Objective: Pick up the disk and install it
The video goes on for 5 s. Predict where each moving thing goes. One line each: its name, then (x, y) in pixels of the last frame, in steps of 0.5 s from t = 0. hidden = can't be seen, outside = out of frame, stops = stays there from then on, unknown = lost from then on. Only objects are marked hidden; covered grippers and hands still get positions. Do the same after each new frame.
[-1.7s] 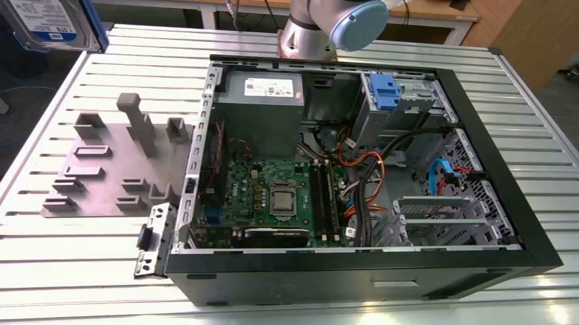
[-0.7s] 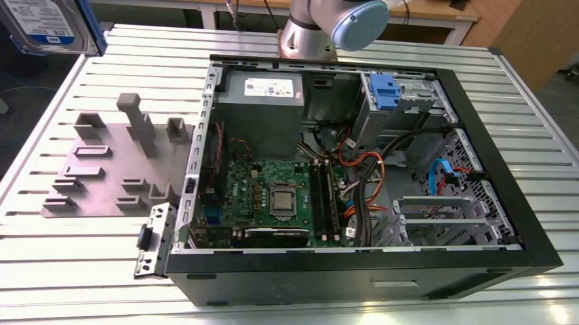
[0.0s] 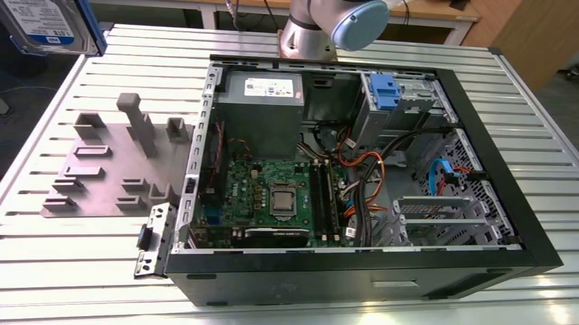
hard drive in blue caddy: (52, 24) (54, 24) (56, 25) (59, 25) (62, 25) (66, 25) (69, 25) stops

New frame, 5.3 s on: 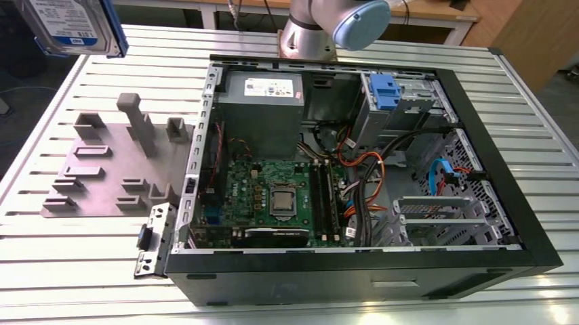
hard drive in blue caddy: (74, 25) (78, 26) (81, 26) (85, 26) (87, 26) (90, 26) (93, 26) (96, 26) (98, 27) (100, 27) (103, 27)

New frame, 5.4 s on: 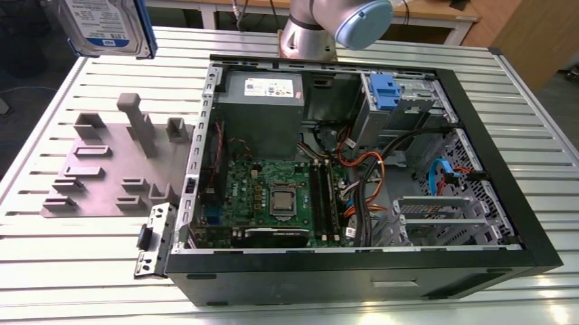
hard drive in blue caddy: (105, 27) (105, 27) (105, 27) (104, 28) (104, 28) (106, 28) (108, 28) (110, 29) (113, 29) (116, 29) (119, 29)

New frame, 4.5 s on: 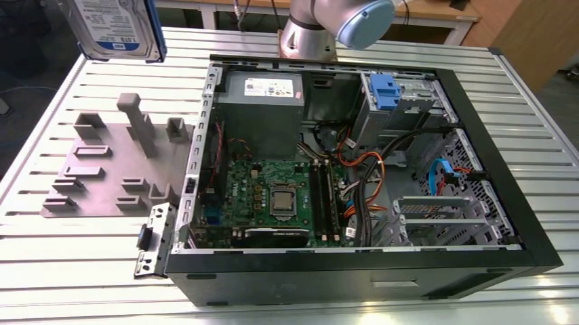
hard drive in blue caddy: (116, 29) (119, 29) (121, 29) (124, 29) (127, 29) (129, 29) (132, 29) (134, 29) stops

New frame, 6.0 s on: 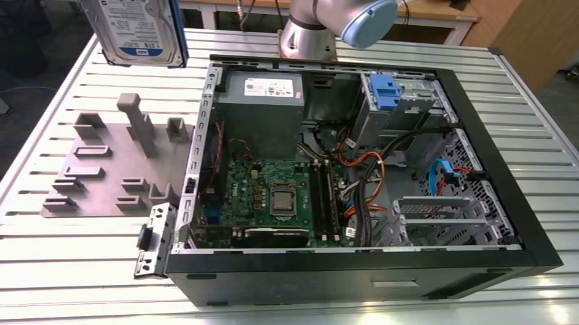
hard drive in blue caddy: (138, 31) (141, 32) (146, 32) (150, 32) (153, 32) (152, 32) (151, 34) (151, 34) (153, 34) (158, 35) (164, 35)

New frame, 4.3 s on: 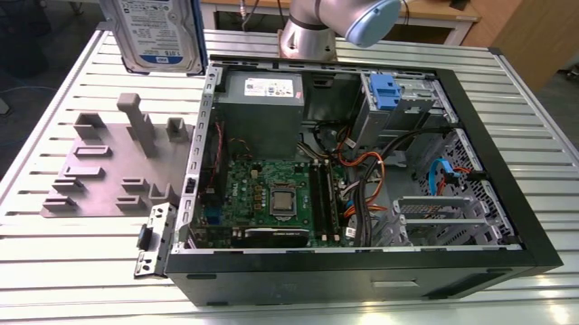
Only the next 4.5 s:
hard drive in blue caddy: (156, 34) (161, 35) (166, 35) (171, 35) (173, 35) (176, 35) (177, 35) (178, 35) (181, 35) (183, 35)

